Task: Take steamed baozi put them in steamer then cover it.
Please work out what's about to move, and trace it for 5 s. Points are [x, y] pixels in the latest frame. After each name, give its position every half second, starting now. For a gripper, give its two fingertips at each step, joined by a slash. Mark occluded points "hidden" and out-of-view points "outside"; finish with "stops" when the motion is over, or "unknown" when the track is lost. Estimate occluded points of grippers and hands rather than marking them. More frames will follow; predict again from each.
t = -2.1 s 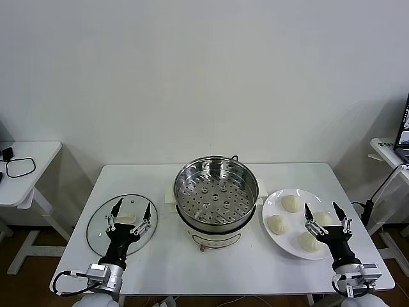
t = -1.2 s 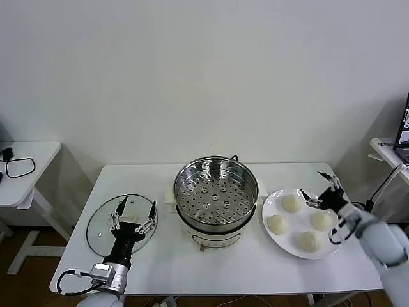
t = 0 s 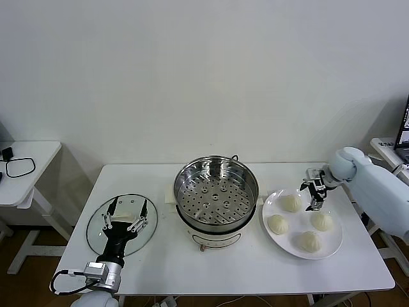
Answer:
white baozi: [291, 203] [291, 203] [291, 203] [292, 197] [281, 177] [254, 162] [224, 166] [213, 172] [212, 176] stops
robot's left gripper: [116, 197]/[145, 200] [112, 199]/[142, 202] [111, 199]/[141, 202] [110, 200]/[140, 202] [111, 198]/[140, 201] [105, 199]/[134, 202] [97, 201]/[126, 204] [93, 203]/[122, 205] [90, 203]/[119, 205] [93, 202]/[123, 205] [96, 202]/[126, 206]
robot's right gripper: [302, 191]/[307, 211] [295, 192]/[301, 211] [294, 195]/[299, 212] [294, 189]/[299, 207] [277, 162]/[292, 179] [240, 155]/[261, 164] [212, 165]/[232, 170] [207, 172]/[226, 176] [208, 168]/[230, 173] [256, 154]/[275, 172] [293, 186]/[303, 209]

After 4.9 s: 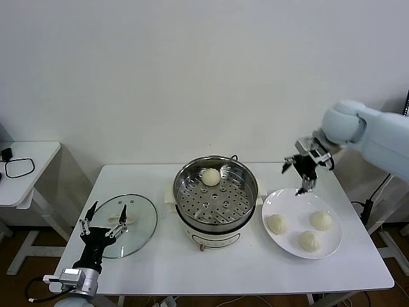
white baozi: [277, 224] [277, 224] [277, 224] [277, 224] [277, 223] [283, 217] [275, 193] [241, 177] [209, 181] [196, 193] [196, 196]
robot's left gripper: [95, 202]/[125, 206] [98, 203]/[128, 207] [98, 204]/[128, 207] [99, 205]/[128, 208] [99, 205]/[128, 208] [99, 204]/[129, 207] [100, 201]/[130, 205] [95, 200]/[124, 204] [89, 202]/[119, 204] [86, 204]/[116, 206] [86, 205]/[116, 207]
robot's right gripper: [291, 180]/[302, 202] [292, 201]/[298, 224] [285, 211]/[289, 232] [280, 215]/[284, 236] [281, 217]/[284, 234] [288, 209]/[290, 227] [280, 182]/[282, 201] [243, 164]/[244, 184] [208, 173]/[209, 192] [201, 184]/[203, 202] [202, 183]/[203, 206]

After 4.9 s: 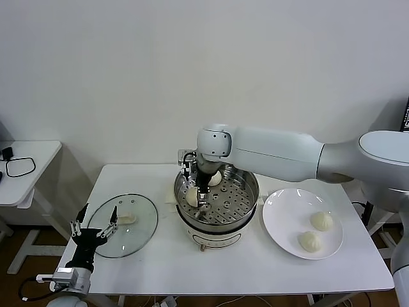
white baozi: [310, 241] [310, 241] [310, 241] [310, 241] [310, 241] [310, 241] [310, 241] [310, 231] [310, 221] [289, 202] [254, 177]
robot's left gripper: [86, 204]/[116, 207] [89, 204]/[118, 207] [93, 204]/[123, 207] [96, 203]/[126, 206] [97, 203]/[126, 206] [98, 204]/[128, 207] [98, 204]/[127, 207] [98, 204]/[127, 207] [97, 203]/[127, 206] [97, 201]/[127, 205] [93, 201]/[123, 204]
robot's right gripper: [202, 185]/[203, 206] [223, 172]/[225, 195] [289, 182]/[298, 206] [318, 208]/[331, 232] [311, 223]/[324, 245] [308, 228]/[321, 251] [308, 233]/[320, 253] [310, 234]/[320, 252] [311, 224]/[321, 242] [290, 177]/[304, 194] [247, 161]/[267, 170]

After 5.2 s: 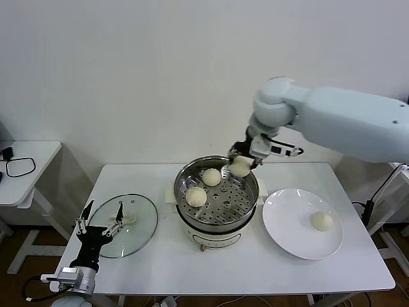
white baozi: [240, 167] [222, 192] [215, 212] stops
robot's left gripper: [91, 201]/[121, 204] [89, 204]/[119, 206] [89, 204]/[119, 207] [89, 205]/[118, 207] [91, 204]/[121, 207] [97, 202]/[127, 206] [100, 203]/[129, 206] [101, 203]/[131, 207] stops
robot's right gripper: [232, 165]/[252, 170] [214, 193]/[234, 194] [208, 213]/[229, 212] [209, 216]/[232, 215] [225, 192]/[251, 198] [289, 183]/[309, 202] [324, 195]/[336, 217] [327, 206]/[336, 227] [325, 209]/[332, 231] [322, 212]/[329, 231] [323, 211]/[329, 228]

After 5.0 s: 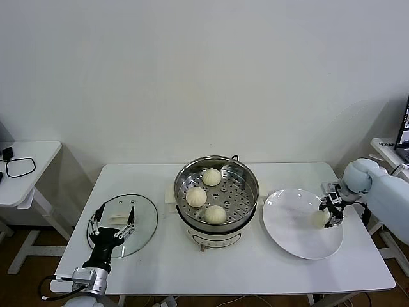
white baozi: [321, 219] [302, 197] [282, 175] [253, 175] [234, 182] [234, 190] [234, 192] stops
robot's left gripper: [104, 203]/[133, 207] [107, 202]/[136, 206] [105, 200]/[134, 205] [99, 202]/[128, 205] [96, 202]/[125, 206] [94, 203]/[122, 207] [94, 204]/[123, 207] [97, 201]/[126, 205] [97, 196]/[126, 199] [105, 189]/[133, 193] [106, 190]/[134, 196]
robot's right gripper: [323, 211]/[329, 228] [315, 188]/[320, 206] [285, 167]/[291, 186] [253, 166]/[259, 183] [237, 174]/[244, 189] [235, 183]/[242, 198] [237, 181]/[245, 200] [249, 164]/[257, 185] [259, 146]/[256, 170] [284, 126]/[262, 143] [308, 166]/[280, 171]

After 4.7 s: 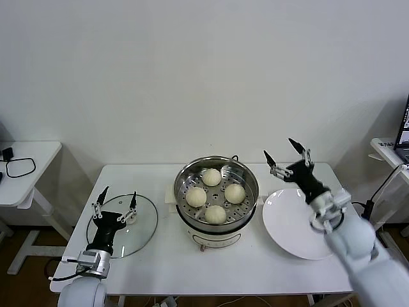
glass lid with cream handle: [122, 226] [122, 226] [122, 226] [122, 226] [122, 226] [122, 226] [122, 225] [125, 219] [135, 207] [145, 196] [174, 191]
robot's left gripper: [107, 188]/[135, 193] [105, 194]/[133, 202] [107, 208]/[123, 222] [115, 214]/[123, 227] [118, 205]/[125, 218] [121, 198]/[126, 211] [125, 201]/[127, 206] [122, 197]/[123, 199] [106, 174]/[107, 176] [136, 163]/[138, 166] [181, 161]/[182, 164]
robot's right gripper: [294, 140]/[269, 152] [314, 176]/[285, 179] [316, 189]/[287, 189] [316, 195]/[287, 193] [315, 198]/[286, 197] [314, 201]/[285, 199] [312, 202]/[284, 201] [311, 200]/[283, 199] [314, 197]/[285, 196] [315, 197]/[286, 196] [320, 199]/[290, 197]

